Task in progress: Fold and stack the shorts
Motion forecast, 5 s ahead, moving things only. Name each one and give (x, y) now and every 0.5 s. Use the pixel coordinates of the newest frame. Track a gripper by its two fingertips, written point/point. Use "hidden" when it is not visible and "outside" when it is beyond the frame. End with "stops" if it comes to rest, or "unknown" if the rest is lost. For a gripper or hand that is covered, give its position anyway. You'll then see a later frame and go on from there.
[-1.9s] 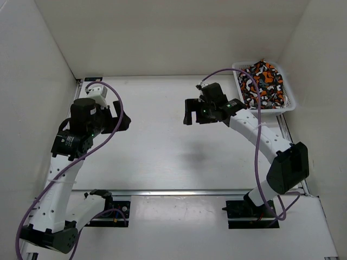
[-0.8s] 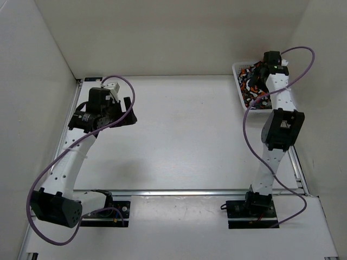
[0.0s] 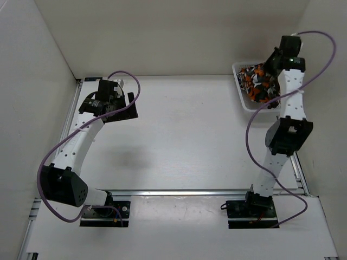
orange camouflage shorts: (261, 84) (217, 115) (185, 141) (174, 152) (179, 123) (181, 103) (177, 110) (176, 115) (176, 114) (176, 111) (176, 109)
robot's left gripper: (119, 118)/(137, 115) (102, 113)/(120, 106) (112, 117)/(122, 113) (127, 145)/(142, 139) (142, 133)/(142, 133) (131, 86)/(133, 85) (127, 138)/(127, 138) (123, 158)/(135, 149) (132, 149)/(132, 149) (130, 124)/(130, 124) (129, 132)/(129, 132)
robot's right gripper: (265, 69)/(265, 69) (237, 39)/(237, 39) (222, 120)/(223, 120) (199, 159)/(216, 160) (204, 138)/(204, 138) (220, 88)/(220, 88) (230, 138)/(235, 139) (217, 145)/(227, 154) (218, 133)/(224, 138) (217, 118)/(217, 118) (212, 137)/(222, 146)

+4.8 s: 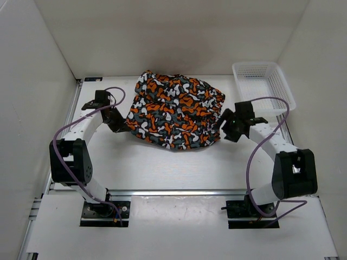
orange camouflage shorts: (176, 112) (176, 106) (178, 105) (185, 124) (185, 126) (184, 118) (177, 101) (164, 111) (165, 148) (173, 147) (170, 131)
robot's left gripper: (129, 129)/(129, 129) (129, 132)/(129, 132) (125, 116)/(125, 116) (125, 156)/(135, 149) (126, 164)/(136, 156) (135, 155)/(135, 155) (124, 89)/(124, 89) (76, 70)/(76, 70) (71, 83)/(71, 83) (124, 90)/(124, 90) (116, 66)/(116, 66)
robot's right gripper: (213, 128)/(224, 137) (214, 139)/(214, 139) (228, 110)/(228, 110) (227, 160)/(236, 166) (222, 156)/(232, 166) (227, 156)/(227, 156) (234, 104)/(234, 104) (257, 90)/(257, 90) (275, 110)/(275, 110) (225, 115)/(225, 115) (215, 92)/(215, 92)

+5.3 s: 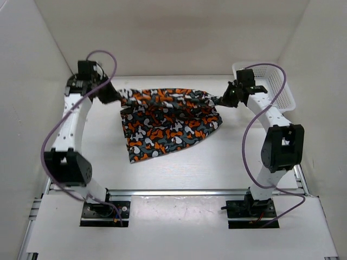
orange camouflage shorts: (168, 121) (169, 128) (169, 128) (169, 128) (169, 133) (169, 139) (169, 138) (175, 137) (187, 138) (190, 143) (187, 145)
robot's left gripper: (122, 97)/(122, 97) (129, 143)/(129, 143) (122, 155)/(136, 145) (124, 150)/(135, 143) (128, 149)/(128, 149) (122, 154)/(131, 148) (122, 150)/(132, 144) (125, 148)/(131, 144) (138, 142)/(138, 142) (149, 160)/(149, 160) (144, 154)/(144, 154)
robot's right gripper: (219, 103)/(219, 103) (223, 121)/(223, 121) (217, 123)/(231, 129) (214, 126)/(223, 130) (218, 139)/(218, 139) (218, 149)/(233, 157) (217, 141)/(220, 143) (230, 141)/(230, 141) (239, 139)/(239, 140) (240, 139)/(240, 139) (234, 128)/(234, 128)

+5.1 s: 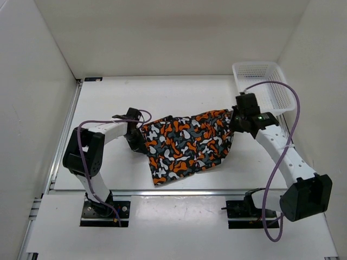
orange camouflage shorts: (186, 145) (175, 149) (169, 151) (167, 152) stops
robot's left gripper: (145, 153)/(145, 153) (145, 151)/(145, 151) (141, 149)/(141, 149) (128, 135)/(131, 132) (143, 136)/(152, 132) (152, 141)/(152, 141) (145, 135)/(148, 135) (143, 137)/(143, 137) (145, 151)/(154, 150) (149, 150)/(149, 150) (145, 150)/(155, 149)
robot's right gripper: (231, 127)/(231, 127) (176, 134)/(177, 134) (159, 146)/(160, 145) (147, 156)/(160, 146) (179, 145)/(181, 144) (178, 159)/(182, 158) (177, 159)/(184, 157) (179, 144)/(194, 141) (184, 145)/(200, 143) (188, 145)/(204, 143) (189, 145)/(204, 143)

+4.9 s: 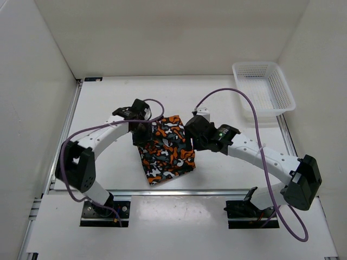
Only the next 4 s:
orange camouflage shorts: (165, 149) (168, 150) (168, 150) (165, 153) (163, 157) (163, 155) (163, 145) (164, 141) (164, 141)
robot's left gripper: (145, 147)/(153, 146) (152, 154)/(152, 154) (153, 149)/(153, 149) (146, 154)/(146, 154) (142, 155)/(149, 153) (145, 150)/(145, 150) (156, 132)/(156, 132) (146, 109)/(157, 107) (111, 126)/(125, 120)
robot's right gripper: (189, 145)/(204, 143) (190, 146)/(205, 144) (190, 146)/(206, 144) (190, 146)/(206, 144) (183, 146)/(197, 143) (178, 146)/(178, 146) (180, 145)/(180, 145) (192, 115)/(208, 117) (229, 130)/(250, 135)

